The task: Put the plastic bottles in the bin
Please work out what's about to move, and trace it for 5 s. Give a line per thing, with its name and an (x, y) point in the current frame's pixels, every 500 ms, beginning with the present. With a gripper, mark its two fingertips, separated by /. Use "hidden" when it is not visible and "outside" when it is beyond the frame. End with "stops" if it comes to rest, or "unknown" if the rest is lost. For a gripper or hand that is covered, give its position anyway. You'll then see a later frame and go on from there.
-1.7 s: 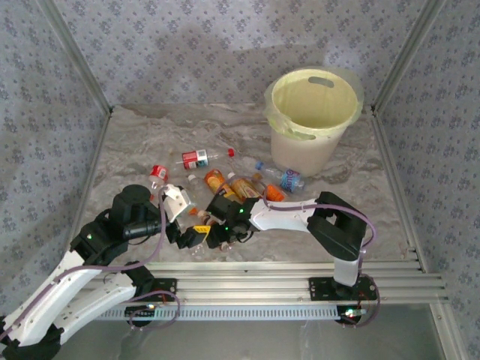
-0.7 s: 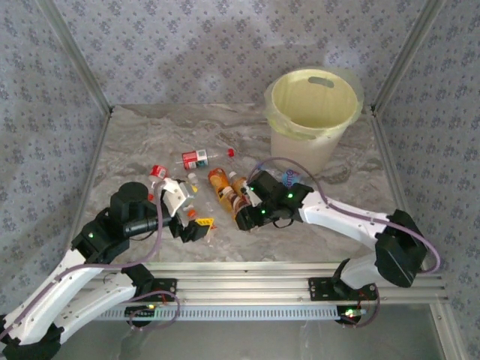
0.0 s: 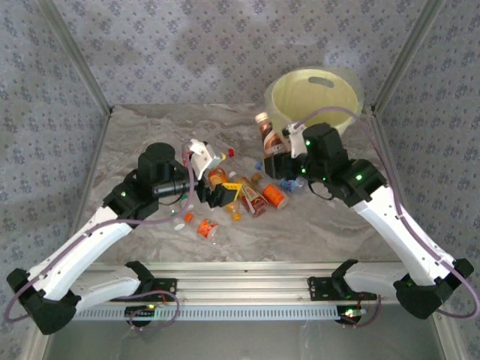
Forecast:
brown coffee bottle with cream cap: (273, 146) (290, 119) (307, 93) (311, 89) (307, 107) (312, 125) (313, 130) (312, 132) stops
robot's left gripper: (226, 159)/(241, 185) (234, 158)/(248, 184) (234, 161)/(248, 187) (235, 165)/(248, 191) (232, 162)/(246, 190) (229, 166)/(243, 194) (229, 166)/(243, 194) (226, 168)/(240, 197) (222, 174)/(235, 203) (225, 176)/(236, 206) (227, 178)/(237, 207)
robot's right gripper: (266, 162)/(282, 157) (295, 115)/(313, 112) (306, 101)/(323, 100) (304, 101)/(320, 101) (300, 113)/(317, 113) (301, 109)/(320, 109) (307, 106)/(329, 104) (290, 141)/(310, 135) (281, 184)/(297, 179) (274, 194)/(288, 189) (273, 199)/(287, 193)

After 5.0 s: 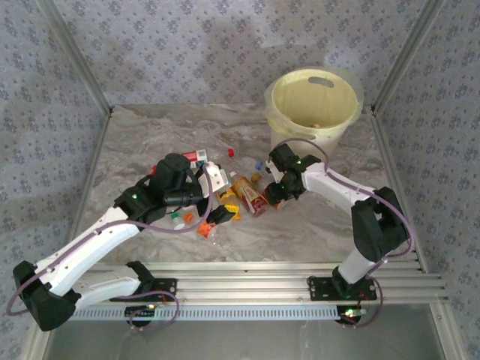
orange-label bottle with gold cap: (271, 191) (270, 192) (271, 192) (271, 181) (268, 152) (276, 130) (292, 114) (308, 98) hidden hidden hidden
robot's left gripper: (227, 178)/(237, 207) (227, 178)/(237, 207) (227, 178)/(237, 207) (227, 176)/(238, 204) (221, 169)/(237, 196) (211, 162)/(231, 188) (212, 163)/(231, 189) (216, 167)/(234, 193) (218, 168)/(235, 196) (219, 170)/(234, 199) (199, 179)/(216, 209)
robot's right gripper: (273, 199)/(287, 193) (270, 201)/(286, 194) (269, 203)/(283, 196) (271, 195)/(284, 188) (265, 169)/(280, 162) (273, 123)/(290, 117) (298, 103)/(315, 99) (305, 109)/(322, 107) (301, 111)/(324, 108) (289, 126)/(311, 120) (260, 182)/(277, 174)

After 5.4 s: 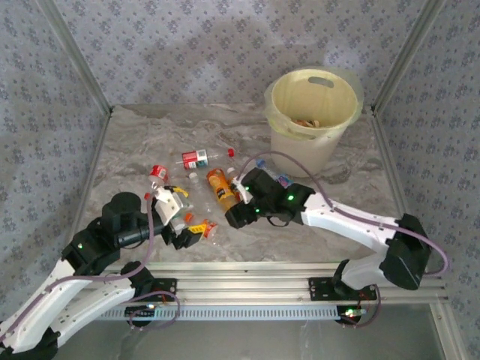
clear bottle with orange cap and label: (206, 229) (206, 229) (208, 227) (210, 224) (220, 206) (247, 160) (287, 113) (311, 95) (311, 98) (309, 112) (305, 126)
robot's left gripper: (189, 196)/(205, 224) (187, 198)/(204, 226) (185, 197)/(203, 225) (184, 197)/(202, 224) (195, 187)/(213, 213) (219, 158)/(235, 185) (233, 152)/(247, 176) (232, 165)/(246, 189) (235, 166)/(248, 192) (235, 168)/(247, 195) (236, 169)/(247, 197)
robot's right gripper: (230, 217)/(246, 206) (207, 235)/(223, 224) (201, 239)/(218, 227) (204, 239)/(217, 229) (215, 220)/(228, 211) (244, 175)/(259, 169) (287, 122)/(305, 117) (305, 105)/(323, 104) (309, 103)/(326, 102) (303, 111)/(321, 111) (306, 109)/(328, 108)

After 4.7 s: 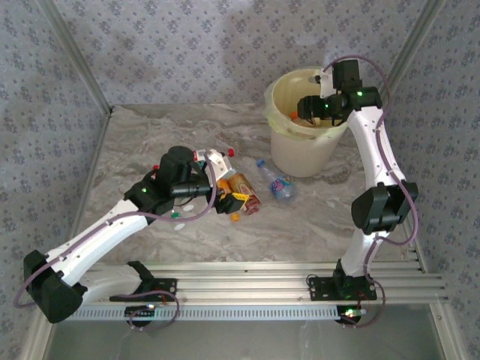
water bottle with blue cap and label: (277, 182) (277, 182) (277, 182) (277, 182) (277, 182) (277, 182) (277, 178) (291, 142) (305, 106) (318, 90) (312, 107)
robot's left gripper: (236, 169)/(248, 196) (235, 171)/(246, 199) (236, 172)/(246, 200) (237, 166)/(251, 192) (237, 165)/(251, 191) (237, 166)/(251, 191) (237, 165)/(251, 191) (232, 162)/(248, 188) (227, 159)/(244, 185) (228, 157)/(247, 179) (228, 154)/(248, 175)
robot's right gripper: (302, 111)/(322, 111) (307, 112)/(330, 110) (289, 163)/(311, 156) (281, 183)/(303, 176) (275, 191)/(295, 182) (271, 195)/(289, 186) (272, 192)/(287, 184) (272, 170)/(289, 161) (298, 123)/(319, 118) (311, 105)/(331, 102) (310, 114)/(334, 112)

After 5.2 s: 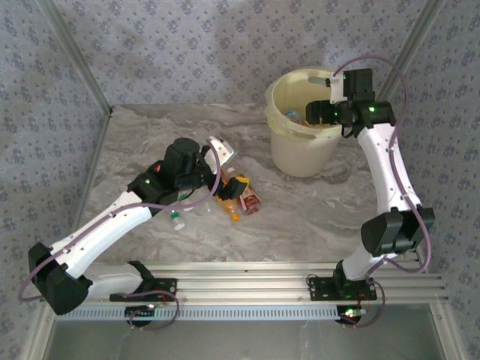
clear square bottle with green neck band: (172, 207) (172, 207) (172, 207) (172, 207) (172, 207) (171, 207) (171, 206) (176, 202) (189, 192) (204, 183) (215, 175)
robot's left gripper: (228, 157)/(247, 180) (222, 160)/(240, 185) (192, 181)/(212, 206) (164, 193)/(194, 198) (148, 212)/(174, 202) (151, 208)/(173, 197) (152, 202)/(172, 192) (157, 194)/(170, 187) (167, 179)/(177, 171) (190, 173)/(199, 166) (193, 171)/(203, 163)
robot's right gripper: (311, 112)/(336, 111) (298, 136)/(322, 131) (260, 183)/(279, 176) (242, 190)/(261, 182) (242, 193)/(261, 185) (246, 193)/(264, 185) (246, 192)/(265, 184) (246, 194)/(264, 187) (227, 197)/(242, 194) (209, 198)/(222, 197) (208, 201)/(216, 200)

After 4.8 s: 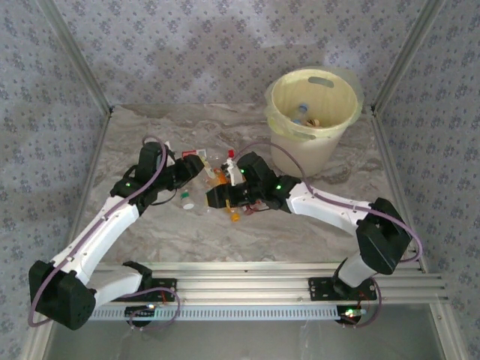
clear square bottle with green neck band: (211, 178) (221, 171) (271, 120) (313, 94) (326, 92) (323, 110) (321, 124) stops
robot's left gripper: (193, 171)/(202, 164) (194, 165)/(211, 152) (203, 145)/(220, 155) (205, 155)/(221, 171) (204, 155)/(220, 172) (204, 156)/(221, 172) (185, 166)/(209, 171) (165, 175)/(191, 170) (167, 173)/(190, 169) (170, 178)/(190, 174) (172, 176)/(186, 172)
robot's right gripper: (206, 201)/(217, 201) (221, 193)/(229, 192) (269, 148)/(279, 146) (310, 120)/(321, 119) (322, 114)/(337, 114) (323, 113)/(344, 113) (297, 143)/(316, 143) (255, 196)/(273, 189) (240, 203)/(260, 192) stops

